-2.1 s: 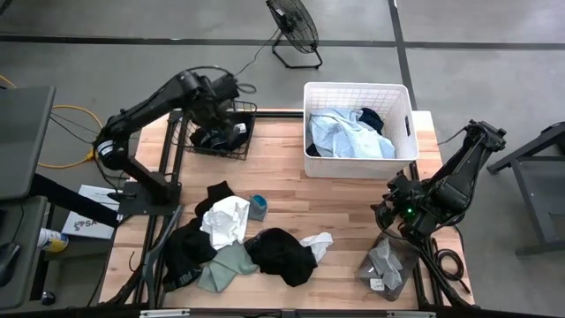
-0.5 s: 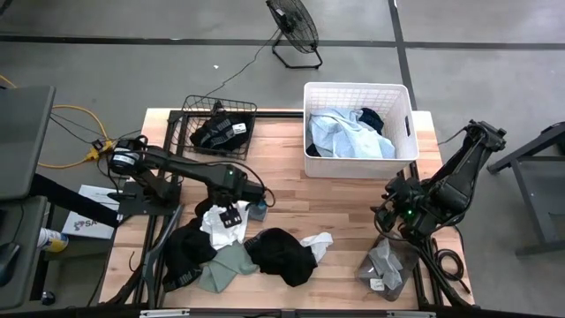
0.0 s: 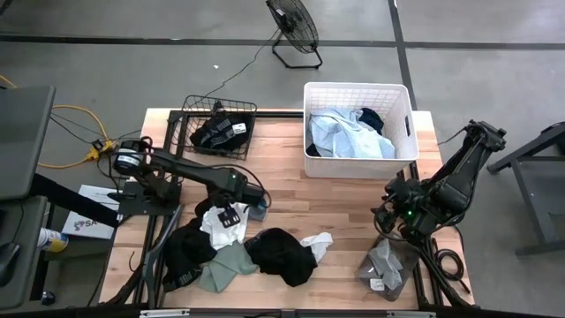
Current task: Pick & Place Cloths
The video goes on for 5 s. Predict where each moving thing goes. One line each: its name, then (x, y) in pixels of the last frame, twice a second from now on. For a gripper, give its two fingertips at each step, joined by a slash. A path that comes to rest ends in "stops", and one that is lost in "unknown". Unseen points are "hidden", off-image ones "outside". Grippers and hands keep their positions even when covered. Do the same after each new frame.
white cloth: (225, 222) (225, 223) (228, 222) (243, 206) (259, 191) (260, 152) (248, 125) (234, 118) (221, 125) (223, 129) (223, 129)
robot's left gripper: (216, 199)/(222, 214) (219, 208)/(220, 209) (226, 209)/(226, 209) (241, 198)/(241, 198) (252, 175)/(252, 175) (251, 140)/(251, 140) (240, 112)/(240, 112) (227, 104)/(227, 104) (214, 113)/(214, 113) (226, 123)/(226, 123) (226, 132)/(226, 132)

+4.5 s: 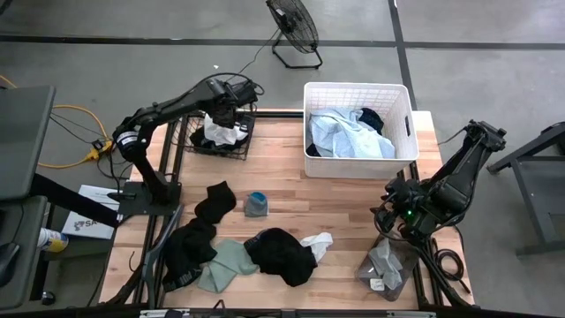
robot's left gripper: (226, 123)/(226, 123) (226, 132)/(226, 132) (224, 130)/(230, 132) (218, 111)/(231, 115) (205, 113)/(206, 114) (211, 128)/(211, 128) (214, 135)/(214, 135) (212, 125)/(218, 126) (210, 119)/(223, 124) (209, 153)/(223, 159) (210, 187)/(223, 193)

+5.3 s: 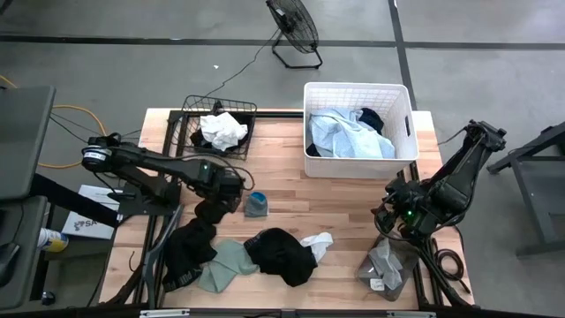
black sock: (215, 201) (215, 201) (214, 203) (213, 204) (226, 204) (243, 200) (267, 193) (287, 188) (292, 187) (292, 188) (290, 192)
gray and teal sock: (256, 205) (256, 205) (256, 205) (256, 205) (263, 204) (269, 204) (272, 203) stops
robot's left gripper: (212, 196)/(224, 203) (205, 202)/(217, 208) (209, 204)/(216, 208) (214, 208)/(214, 209) (226, 208)/(226, 208) (241, 202)/(241, 202) (261, 194)/(261, 194) (280, 188)/(280, 188) (287, 186)/(287, 186) (287, 188)/(287, 188) (286, 192)/(286, 192)
robot's right gripper: (371, 209)/(382, 199) (371, 209)/(382, 199) (370, 209)/(381, 199) (370, 209)/(380, 199) (370, 209)/(380, 199) (370, 209)/(380, 199) (360, 216)/(367, 203) (345, 214)/(349, 195) (324, 210)/(325, 188) (294, 205)/(296, 179) (283, 202)/(286, 180)

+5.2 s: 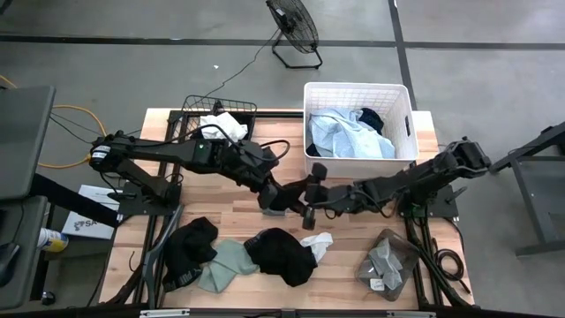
black sock: (290, 194) (293, 198) (296, 202) (324, 221) (358, 245) (367, 251) (375, 256) (383, 262) (386, 267) stops
robot's left gripper: (286, 193)/(286, 193) (285, 196)/(285, 197) (285, 190)/(286, 203) (283, 179)/(282, 196) (281, 175)/(282, 192) stops
robot's right gripper: (283, 201)/(287, 185) (286, 199)/(286, 199) (293, 198)/(293, 198) (316, 205)/(316, 205) (353, 242)/(353, 242) (389, 258)/(389, 258) (388, 260)/(388, 260) (398, 269)/(398, 269) (389, 275)/(389, 275) (382, 274)/(383, 274) (388, 280)/(397, 280)

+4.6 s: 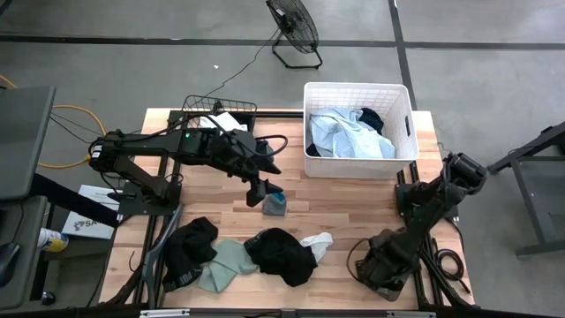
robot's left gripper: (280, 174)/(282, 190) (279, 174)/(280, 191) (279, 174)/(280, 191) (279, 174)/(280, 191) (278, 174)/(280, 191) (269, 174)/(272, 190) (256, 167)/(266, 179) (256, 189)/(269, 197) (260, 196)/(273, 203) (261, 199)/(273, 206) (265, 202)/(269, 205)
robot's right gripper: (384, 275)/(385, 275) (385, 281)/(395, 280) (384, 261)/(397, 259) (381, 244)/(393, 243) (394, 249)/(407, 248) (385, 245)/(396, 243) (374, 231)/(383, 228) (373, 222)/(381, 216) stops

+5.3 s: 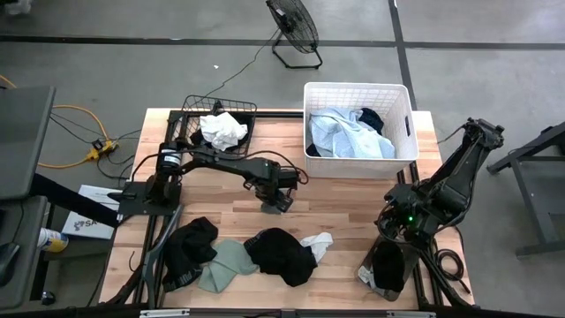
gray and teal sock: (273, 201) (292, 199) (313, 197) (330, 194) (337, 190) (340, 189) (341, 190) (341, 194) (353, 219) (381, 247) (395, 265)
robot's left gripper: (267, 205)/(268, 205) (283, 199)/(283, 200) (306, 192)/(306, 192) (326, 188)/(326, 188) (332, 184)/(333, 185) (337, 186)/(337, 186) (337, 186)/(337, 187) (335, 181)/(336, 191) (324, 176)/(326, 192) (320, 177)/(323, 192) (303, 180)/(305, 196)
robot's right gripper: (375, 221)/(381, 214) (372, 223)/(377, 215) (361, 217)/(365, 208) (354, 201)/(359, 189) (338, 203)/(345, 182) (335, 198)/(339, 185) (337, 195)/(337, 194) (337, 198)/(337, 198) (350, 221)/(350, 221) (388, 251)/(388, 251) (400, 279)/(400, 279)

